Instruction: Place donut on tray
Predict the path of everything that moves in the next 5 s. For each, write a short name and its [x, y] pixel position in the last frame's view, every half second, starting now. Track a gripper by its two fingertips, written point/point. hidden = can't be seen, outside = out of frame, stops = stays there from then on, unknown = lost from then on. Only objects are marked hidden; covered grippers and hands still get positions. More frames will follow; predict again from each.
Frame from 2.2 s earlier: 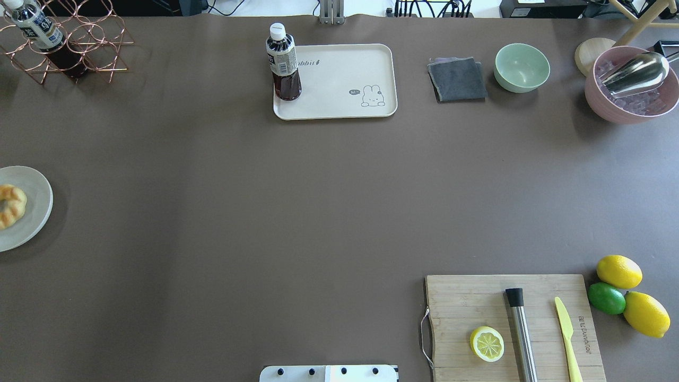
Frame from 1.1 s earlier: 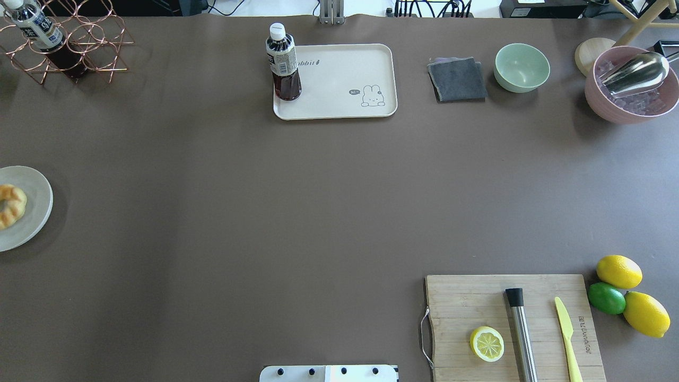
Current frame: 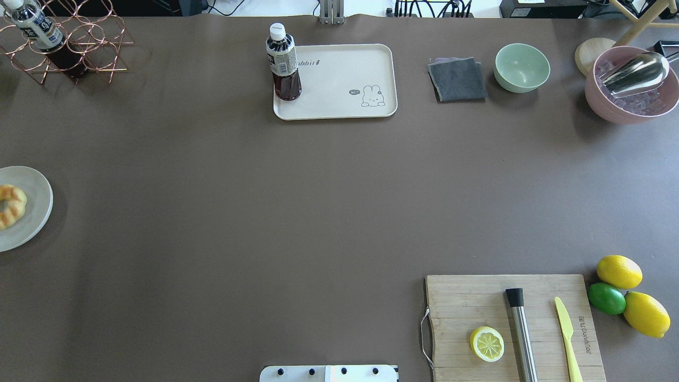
white round plate: [1, 209] [1, 209] [1, 209] [1, 209] [6, 207] [29, 199] [70, 188] [153, 170] [236, 153] [302, 150] [334, 154]
golden twisted donut: [1, 207] [1, 207] [1, 207] [1, 207] [5, 205] [25, 197] [62, 186] [142, 169] [221, 153] [285, 149] [316, 153]
robot's left gripper: outside outside outside outside outside outside [26, 173]/[28, 172] [126, 159]/[128, 158] [234, 163]/[235, 162] [281, 172]/[282, 171] [288, 173]/[289, 172]
robot's right gripper: outside outside outside outside outside outside outside [624, 140]/[663, 140] [502, 134]/[542, 143] [411, 150]/[453, 163] [372, 163]/[415, 178]

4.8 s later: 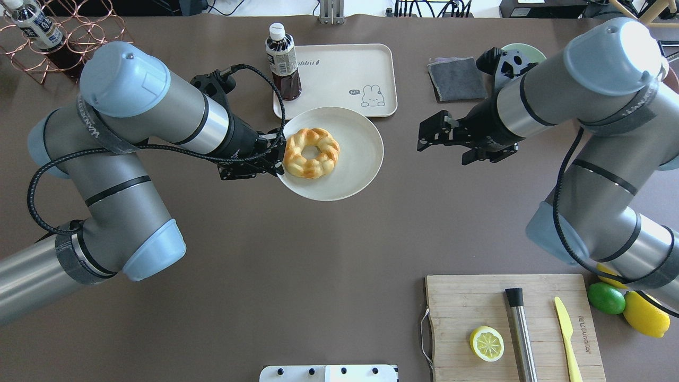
white round plate: [330, 154] [339, 154] [341, 154] [332, 161] [339, 145] [350, 123] [353, 96] [352, 73] [360, 67] [359, 68] [353, 70]
golden twisted donut: [312, 153] [320, 154] [322, 155] [313, 162] [321, 146] [334, 121] [339, 92] [340, 67] [350, 62] stops
robot's left gripper: [284, 173]/[286, 172] [290, 174]/[292, 173] [289, 174]/[291, 173] [284, 177]/[295, 170] [247, 183]/[285, 158] [220, 171]/[258, 145] [177, 163]/[216, 140] [84, 163]/[127, 156] outside/[32, 166] outside outside
robot's right gripper: [385, 158]/[428, 172] [369, 171]/[399, 182] [374, 179]/[381, 181] [372, 180]/[377, 182] [372, 179]/[375, 181] [377, 155]/[380, 158] [373, 119]/[375, 122] [369, 96]/[370, 99] [371, 96]/[372, 99] [360, 97]/[360, 100] [353, 97]/[353, 100]

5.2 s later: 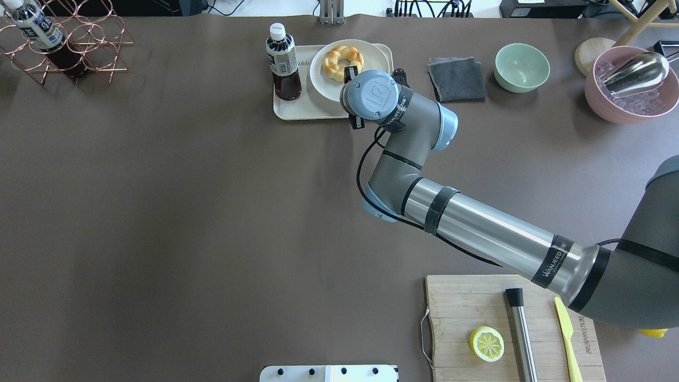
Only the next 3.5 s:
robot's right gripper: [352, 94]/[353, 103] [349, 81]/[363, 111] [391, 98]/[422, 121] [513, 127]/[553, 133] [642, 147]/outside outside outside outside

